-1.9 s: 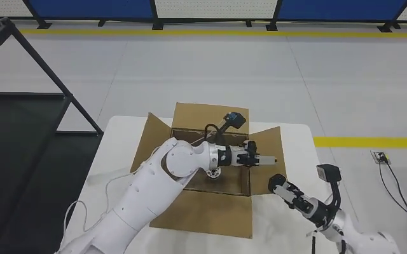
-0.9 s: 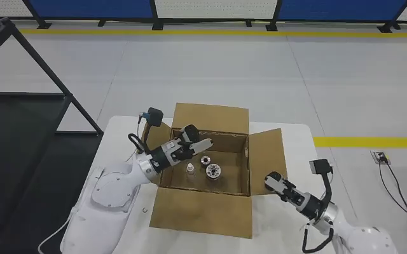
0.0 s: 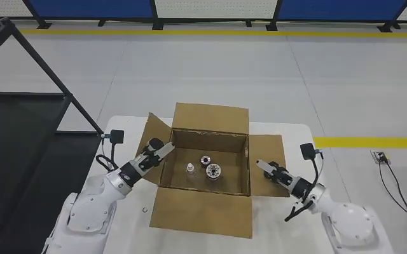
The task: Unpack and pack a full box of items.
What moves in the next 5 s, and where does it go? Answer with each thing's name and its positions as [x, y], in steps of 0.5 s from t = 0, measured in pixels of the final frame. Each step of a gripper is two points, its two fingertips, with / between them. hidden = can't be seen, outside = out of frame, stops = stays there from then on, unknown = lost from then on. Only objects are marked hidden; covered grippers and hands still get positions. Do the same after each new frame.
robot's left gripper: [160, 141]/[173, 144] [154, 147]/[164, 147] [150, 150]/[161, 148] [150, 152]/[160, 148] [150, 151]/[159, 147] [146, 145]/[152, 146] [146, 146]/[152, 146] [140, 148]/[141, 145] stops
robot's right gripper: [257, 162]/[268, 167] [247, 165]/[263, 170] [246, 164]/[262, 171] [243, 166]/[260, 173] [246, 163]/[262, 171] [231, 159]/[251, 160] [225, 164]/[247, 161] [186, 175]/[218, 153] [183, 178]/[215, 155] [177, 177]/[205, 152] [177, 177]/[201, 155]

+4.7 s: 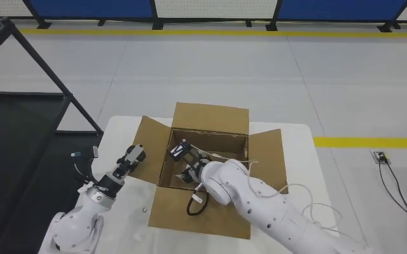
small white bottle: [189, 170] hidden hidden hidden hidden hidden [259, 148] [310, 157] [307, 172] [306, 176] [305, 176]
robot's right gripper: [176, 178]/[203, 153] [180, 176]/[196, 160] [184, 170]/[190, 164] [190, 162]/[196, 157] [195, 165]/[202, 159] [202, 156]/[209, 151] [276, 135]/[285, 135] [315, 151]/[324, 154] [309, 164]/[318, 166] [307, 168]/[315, 169] [305, 169]/[313, 171]

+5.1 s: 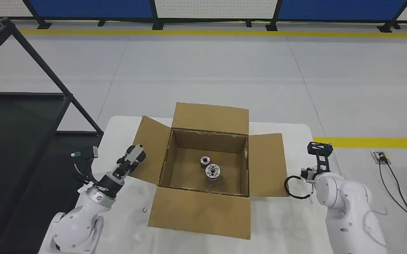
large round metal part: [212, 171] [212, 171] [212, 171] [212, 171] [212, 171] hidden hidden hidden [215, 167] [237, 165] [284, 171]
robot's right gripper: [304, 169]/[314, 171] [296, 166]/[328, 172] [310, 143]/[356, 155] [250, 154]/[294, 140] [204, 169]/[238, 146] [197, 175]/[227, 155] [199, 177]/[228, 159] [201, 177]/[226, 163] [208, 167]/[221, 160] [218, 160]/[234, 152] [277, 149]/[296, 146]

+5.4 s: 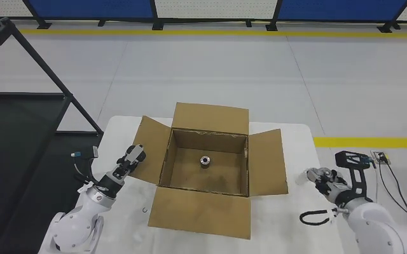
large round metal part: [321, 176] [312, 191] [307, 195] [305, 197] [304, 198] [305, 199] hidden hidden [305, 199] stops
robot's left gripper: [139, 148]/[140, 146] [139, 148]/[140, 146] [139, 148]/[140, 146] [139, 148]/[140, 146] [139, 148]/[140, 146] [139, 148]/[140, 146] [139, 148]/[140, 146] [139, 149]/[140, 146] [130, 146]/[129, 143] stops
robot's right gripper: [310, 171]/[328, 174] [302, 190]/[319, 193] [296, 192]/[313, 193] [295, 194]/[311, 195] [294, 193]/[313, 195] [288, 192]/[325, 195] [299, 163]/[342, 171] [245, 161]/[288, 146] [195, 164]/[230, 144] [185, 172]/[216, 154] [186, 171]/[217, 155]

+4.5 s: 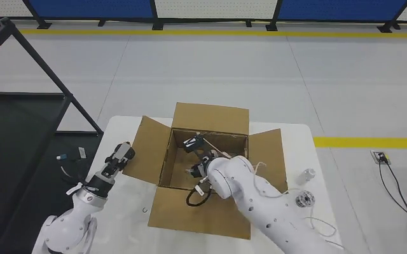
small metal cylinder: [205, 162] hidden hidden hidden [203, 155] [207, 156] [207, 156] [243, 161] [285, 178] [305, 199] [301, 206]
robot's right gripper: [185, 172]/[216, 154] [186, 171]/[217, 155] [188, 166]/[218, 155] [196, 162]/[207, 158] [196, 154]/[203, 152] [200, 157]/[207, 154] [198, 159]/[205, 156] [233, 156]/[240, 153] [293, 178]/[301, 176] [301, 197]/[309, 195] [294, 201]/[302, 198]

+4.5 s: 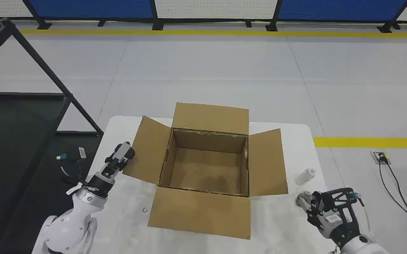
small metal cylinder: [305, 199] [301, 206] [298, 212] [294, 216] [293, 216] [293, 215] [293, 215] hidden hidden hidden hidden
robot's right gripper: [301, 197]/[309, 195] [294, 201]/[302, 198] [290, 210]/[298, 207] [288, 210]/[296, 207] [287, 210]/[295, 207] [282, 211]/[300, 204] [274, 212]/[311, 199] [265, 201]/[292, 192] [263, 187]/[264, 187] [261, 180]/[261, 180] [251, 175]/[251, 175]

